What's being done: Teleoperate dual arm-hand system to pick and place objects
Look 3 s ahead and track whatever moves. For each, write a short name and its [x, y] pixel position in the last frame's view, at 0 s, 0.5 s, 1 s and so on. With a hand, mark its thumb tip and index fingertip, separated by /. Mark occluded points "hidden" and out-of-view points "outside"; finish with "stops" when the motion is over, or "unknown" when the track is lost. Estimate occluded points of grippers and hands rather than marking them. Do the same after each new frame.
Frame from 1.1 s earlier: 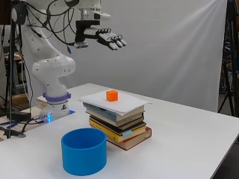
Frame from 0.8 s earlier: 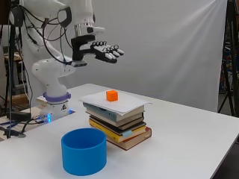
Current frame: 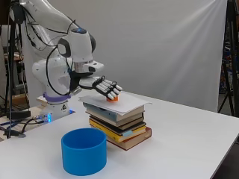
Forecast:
small orange cube: [112, 97] [112, 79] [99, 77] [83, 108] [74, 130] [76, 138] [77, 146]
five-fingered robot hand: [110, 92]/[121, 89] [109, 79]/[114, 81] [95, 77]/[100, 78] [80, 106]/[82, 111] [77, 112]/[79, 117] [93, 81]/[100, 84] [109, 50]/[120, 50]

